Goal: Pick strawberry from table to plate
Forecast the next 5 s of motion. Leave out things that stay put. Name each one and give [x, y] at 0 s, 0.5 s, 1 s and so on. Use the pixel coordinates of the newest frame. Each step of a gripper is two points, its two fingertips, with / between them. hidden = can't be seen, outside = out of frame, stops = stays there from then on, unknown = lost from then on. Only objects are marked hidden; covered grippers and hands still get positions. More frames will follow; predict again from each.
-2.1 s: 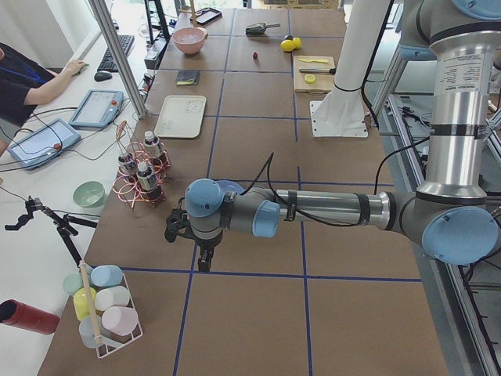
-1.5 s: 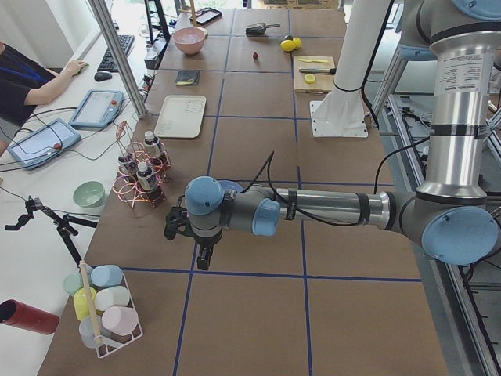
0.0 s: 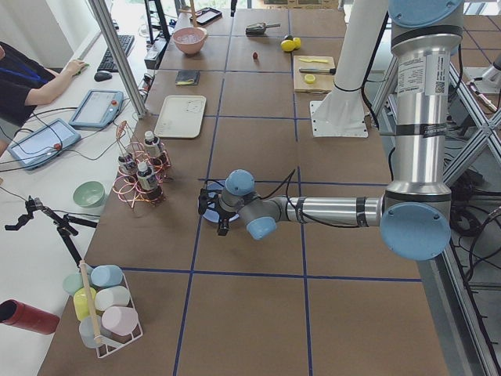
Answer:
blue plate: [223, 201] [223, 201] [223, 201] [225, 194] [227, 187] [229, 181] [232, 152] [235, 122] [238, 105] [242, 108] [246, 110]
robot's left gripper: [219, 231]/[221, 210] [216, 231]/[218, 212] [216, 230]/[218, 216] [217, 224]/[218, 222] [223, 212]/[223, 211] [217, 195]/[217, 194] [221, 147]/[221, 146] [238, 124]/[238, 123] [248, 124]/[247, 123] [250, 124]/[250, 122] [247, 123]/[247, 108]
robot's right gripper: [233, 18]/[234, 14] [232, 18]/[234, 13] [232, 17]/[234, 13] [232, 18]/[234, 13] [233, 17]/[234, 13] [233, 17]/[234, 13] [234, 20]/[235, 16] [237, 33]/[239, 29] [243, 41]/[245, 36] [245, 43]/[247, 38] [248, 49]/[250, 44]

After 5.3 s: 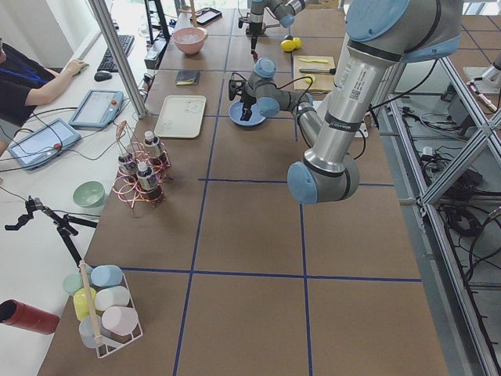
red strawberry: [255, 56] [255, 56] [255, 56] [255, 55] [254, 52] [247, 51] [247, 69] [250, 98] [250, 108] [248, 111] [247, 113]
robot's left gripper: [242, 121]/[242, 104] [239, 122]/[239, 105] [238, 124]/[238, 107] [238, 126]/[238, 110] [236, 127]/[237, 110] [221, 138]/[224, 121] [204, 169]/[212, 153] [190, 201]/[203, 184] [186, 210]/[200, 192] stops
robot's right gripper: [253, 55]/[253, 48] [255, 58]/[256, 50] [255, 59]/[256, 52] [255, 59]/[256, 56] [254, 55]/[254, 53] [247, 47]/[247, 45] [247, 72]/[247, 70] [251, 104]/[252, 101] [250, 115]/[250, 112] [247, 116]/[247, 112] [245, 116]/[247, 108]

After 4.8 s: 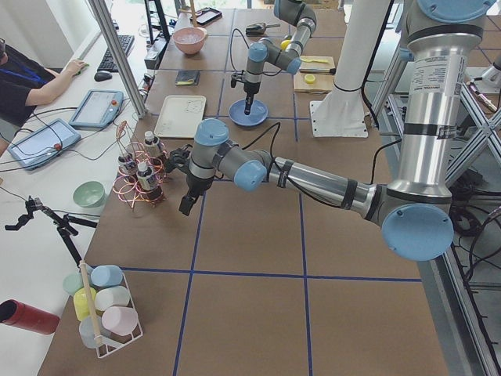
robot's left gripper: [186, 214]/[200, 196] [185, 214]/[199, 196] [180, 225]/[194, 205] [182, 249]/[196, 225] [195, 266]/[207, 240] [210, 290]/[217, 261] [211, 288]/[216, 258] stops
robot's right gripper: [246, 116]/[247, 111] [241, 110]/[243, 100] [233, 74]/[234, 64] [231, 31]/[229, 23] [240, 11]/[237, 5] [245, 8]/[243, 3] [248, 6]/[247, 1] stops

